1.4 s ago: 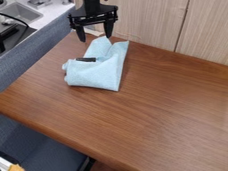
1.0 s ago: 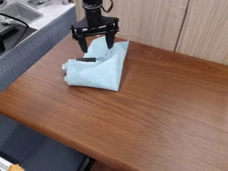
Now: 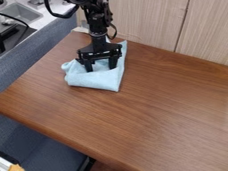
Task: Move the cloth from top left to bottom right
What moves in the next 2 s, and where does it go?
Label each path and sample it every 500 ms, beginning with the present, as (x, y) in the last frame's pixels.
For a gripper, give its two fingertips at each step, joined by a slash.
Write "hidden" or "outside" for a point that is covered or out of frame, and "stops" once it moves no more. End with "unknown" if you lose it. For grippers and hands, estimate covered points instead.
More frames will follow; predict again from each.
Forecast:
light blue cloth: (98, 67) (103, 70) (124, 87) (129, 97) (133, 103)
black robot gripper: (90, 73)/(112, 70) (95, 75)/(118, 73) (113, 90)/(138, 93) (117, 100)/(143, 104) (118, 103)/(145, 108)

